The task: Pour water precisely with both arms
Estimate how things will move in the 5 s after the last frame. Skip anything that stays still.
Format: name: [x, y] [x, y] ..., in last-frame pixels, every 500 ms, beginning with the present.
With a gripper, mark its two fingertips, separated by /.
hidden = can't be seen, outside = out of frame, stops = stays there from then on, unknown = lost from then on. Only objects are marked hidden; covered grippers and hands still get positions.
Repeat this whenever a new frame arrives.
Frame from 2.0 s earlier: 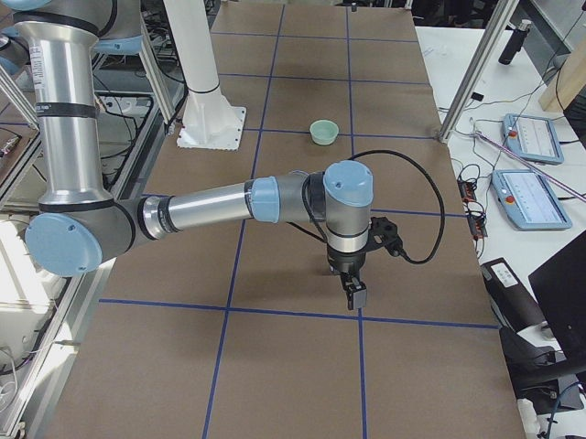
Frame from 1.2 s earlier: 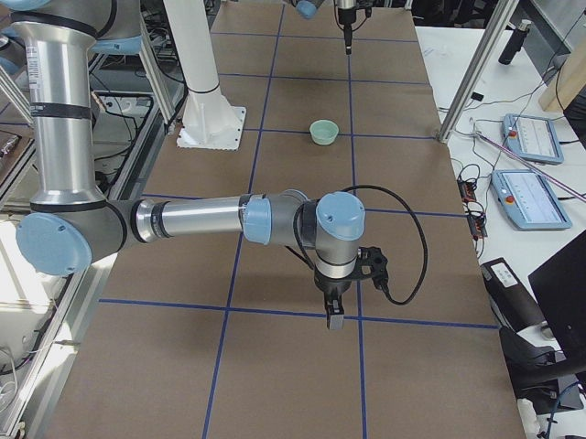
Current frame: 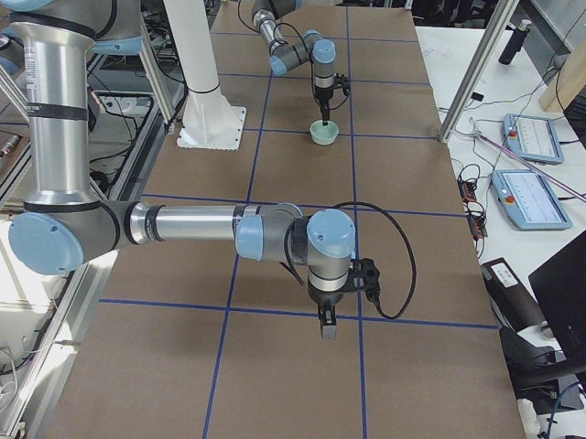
pale green bowl: [324, 132] [324, 132] [324, 132] [324, 132] [324, 132] [324, 132] [324, 132] [327, 130] [330, 129] [336, 113] [345, 88]
robot's left gripper: [323, 113]/[325, 126] [324, 116]/[325, 127] [324, 121]/[325, 126] [325, 122]/[325, 125] [325, 121]/[325, 125] [326, 121]/[326, 125] [327, 125]/[327, 128] [325, 128]/[325, 128] [327, 125]/[327, 125] [337, 114]/[337, 114] [346, 86]/[346, 86]

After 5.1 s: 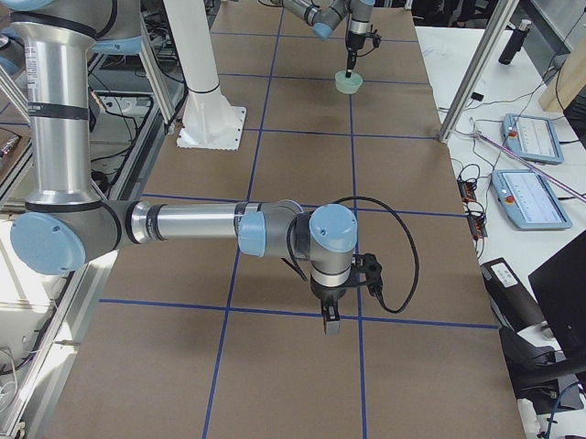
pale green bowl: [348, 81] [336, 60] [328, 53] [323, 53] [318, 53] [317, 60] stops
robot's left gripper: [347, 76]/[347, 77] [338, 55]/[338, 55] [323, 48]/[323, 48] [318, 46]/[318, 46] [318, 50]/[318, 50] [317, 58]/[317, 58] [317, 58]/[316, 60] [321, 47]/[319, 52] [330, 26]/[327, 32] [332, 1]/[328, 8] outside
robot's right gripper: [324, 293]/[329, 328] [325, 293]/[330, 327] [325, 293]/[330, 327] [326, 292]/[331, 326] [326, 292]/[331, 326] [326, 291]/[331, 326] [326, 291]/[331, 325] [327, 291]/[332, 325] [327, 290]/[332, 323] [327, 288]/[333, 321] [329, 283]/[336, 316]

